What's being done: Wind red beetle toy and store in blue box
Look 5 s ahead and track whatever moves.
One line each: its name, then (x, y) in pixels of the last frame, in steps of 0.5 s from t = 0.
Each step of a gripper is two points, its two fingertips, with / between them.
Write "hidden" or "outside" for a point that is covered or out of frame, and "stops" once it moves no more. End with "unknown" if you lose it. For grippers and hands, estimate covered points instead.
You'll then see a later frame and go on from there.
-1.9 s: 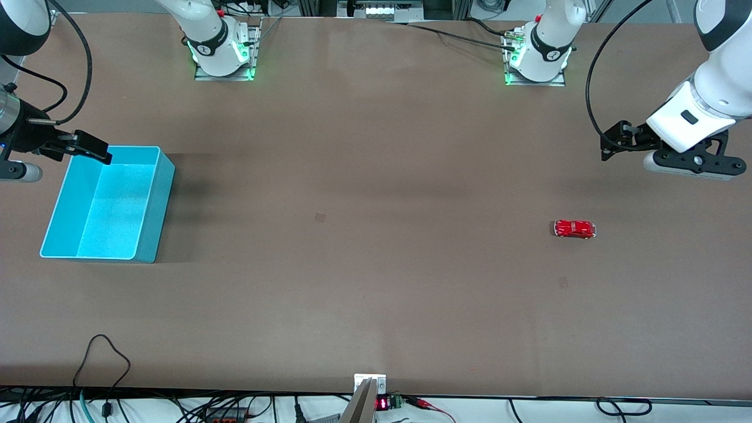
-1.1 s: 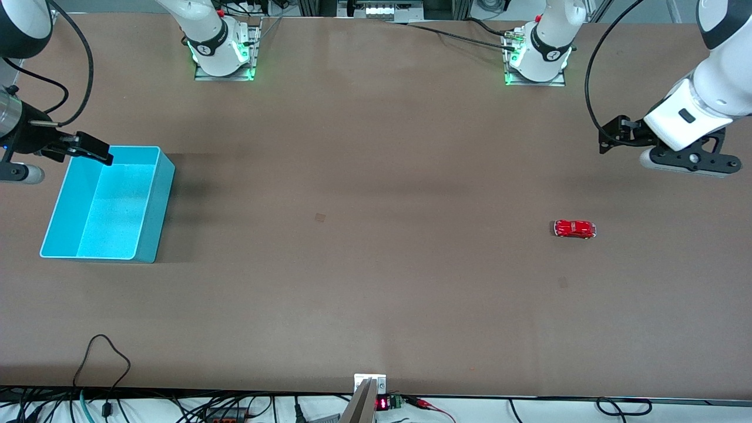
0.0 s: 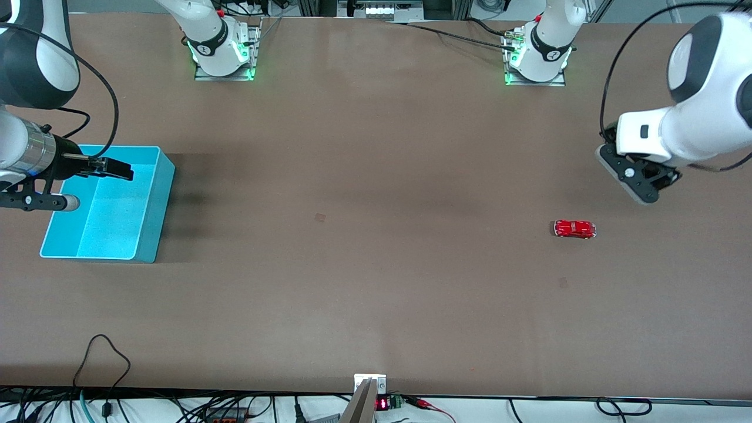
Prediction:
red beetle toy car: (575, 229) (575, 229) (575, 229) (575, 229) (575, 230) (575, 230) (604, 228) (623, 226) (581, 226) (467, 226) (333, 226)
robot's left gripper: (605, 148)/(634, 178) (589, 192)/(604, 225) (574, 214)/(583, 244) (575, 216)/(582, 242) (574, 222)/(577, 236) (574, 222)/(577, 236) (604, 219)/(609, 233) (624, 219)/(628, 232) (630, 215)/(637, 244) (632, 207)/(638, 239) (617, 197)/(617, 233)

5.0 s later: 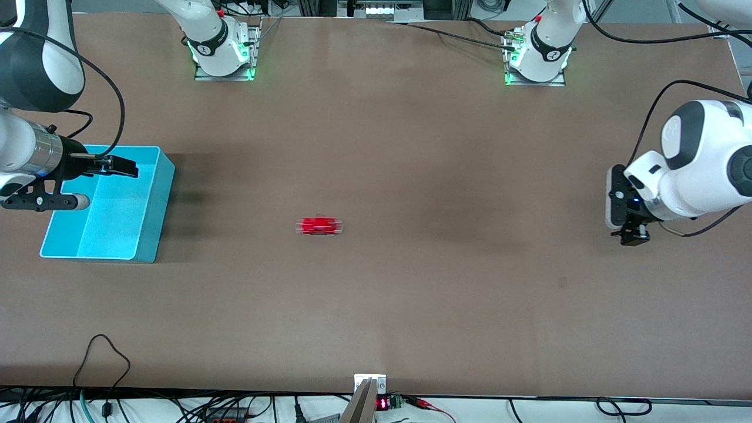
red beetle toy car: (320, 226) (224, 226) (184, 226) (184, 226) (184, 226) (184, 226) (184, 226) (184, 226) (185, 226) (193, 235) (167, 223)
robot's left gripper: (615, 197)/(615, 232) (601, 183)/(603, 222) (602, 158)/(624, 196) (600, 159)/(644, 176) (611, 152)/(658, 157) (604, 144)/(650, 148) stops
robot's right gripper: (94, 172)/(134, 173) (95, 172)/(135, 173) (100, 173)/(139, 173) (114, 176)/(152, 176) (134, 193)/(168, 182) (153, 222)/(172, 194) (174, 233)/(186, 204) (177, 234)/(187, 207) (182, 230)/(186, 217) (187, 239)/(195, 227) (159, 225)/(173, 217)

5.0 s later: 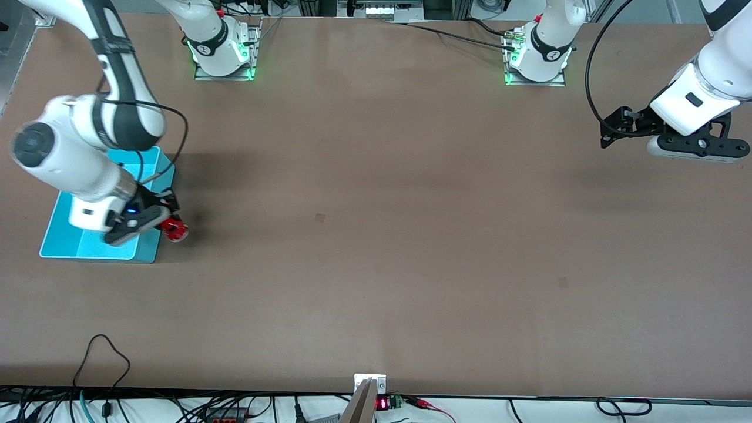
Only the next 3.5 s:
red beetle toy car: (170, 224) (101, 191) (106, 174) (114, 180) (122, 180) (129, 180) stops
robot's right gripper: (162, 227)/(176, 218) (90, 194)/(106, 192) (95, 176)/(109, 178) (104, 180)/(117, 183) (114, 177)/(126, 180) (106, 186)/(131, 188) (67, 199)/(104, 200) (42, 184)/(84, 181)

